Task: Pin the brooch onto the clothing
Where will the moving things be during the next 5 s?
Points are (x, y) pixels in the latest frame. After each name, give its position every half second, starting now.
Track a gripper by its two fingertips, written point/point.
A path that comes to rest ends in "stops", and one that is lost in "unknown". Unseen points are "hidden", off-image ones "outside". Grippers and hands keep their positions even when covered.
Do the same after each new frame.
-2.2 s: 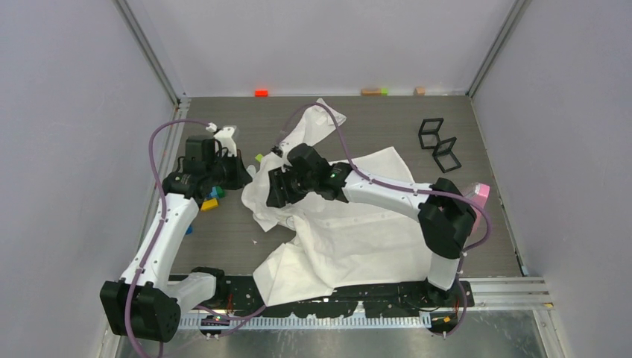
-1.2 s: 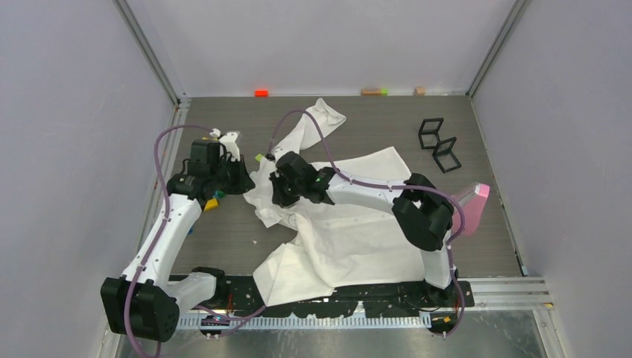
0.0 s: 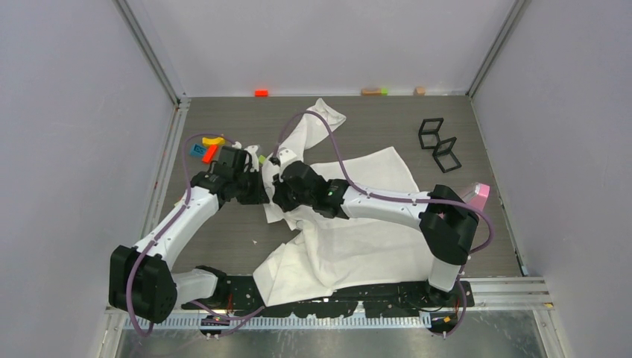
robot's left gripper: (267, 200)/(267, 200) (267, 201)/(268, 200) (269, 205)/(270, 204) (270, 203)/(271, 203) (271, 198)/(272, 198) (272, 197)/(273, 197) (281, 194)/(282, 194) (293, 201)/(294, 201) stops
robot's right gripper: (275, 199)/(275, 199) (278, 197)/(278, 197) (279, 197)/(279, 197) (276, 205)/(276, 204) (276, 207)/(277, 207) (282, 210)/(287, 206) (301, 195)/(315, 183) (300, 203)/(307, 191) (301, 201)/(304, 194) (299, 198)/(300, 196) (298, 195)/(300, 193)

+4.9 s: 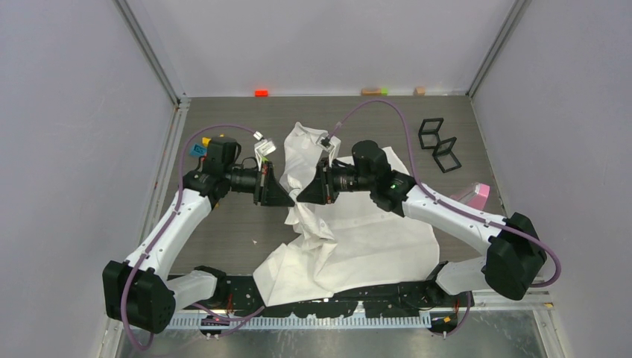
robot's left gripper: (295, 203)/(295, 203) (294, 200)/(295, 200) (294, 199)/(294, 199) (294, 197)/(294, 198) (293, 194)/(294, 195) (293, 194)/(293, 194) (280, 195)/(289, 199) (249, 184)/(272, 181) (256, 183)/(278, 175) (267, 170)/(289, 165) (280, 161)/(281, 161)
robot's right gripper: (299, 196)/(300, 194) (298, 192)/(300, 191) (298, 192)/(300, 190) (299, 190)/(301, 189) (300, 188)/(302, 186) (301, 187)/(303, 186) (320, 172)/(334, 167) (367, 157)/(391, 157) (382, 157)/(405, 158) (382, 158)/(401, 161) (387, 157)/(387, 157)

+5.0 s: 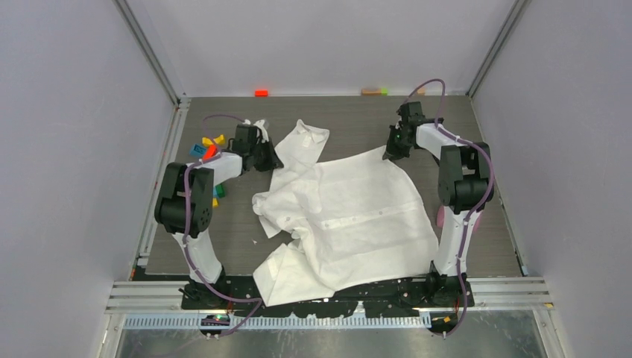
white shirt: (343, 220) (342, 162) (330, 129) (336, 169) (326, 197) stops
green round brooch: hidden hidden hidden (248, 203) (269, 174) (265, 172) (265, 172) (265, 172) (260, 172) stops
blue round brooch: hidden hidden hidden (278, 240) (284, 216) stops
robot's left gripper: (281, 164)/(282, 164) (254, 84)/(255, 84) (171, 39)/(172, 40) (192, 28)/(194, 29) (268, 99)/(290, 106) (251, 132)/(275, 129) (231, 180)/(252, 169) (238, 175)/(247, 170) (234, 177)/(235, 177) (221, 179)/(238, 166) (200, 137)/(228, 128)
robot's right gripper: (386, 158)/(386, 158) (432, 89)/(432, 89) (520, 73)/(520, 73) (498, 76)/(498, 76) (411, 132)/(430, 140) (410, 128)/(432, 136) (409, 155)/(430, 165) (409, 171)/(424, 179) (419, 176)/(419, 176) (419, 173)/(433, 182) (436, 142)/(460, 156)

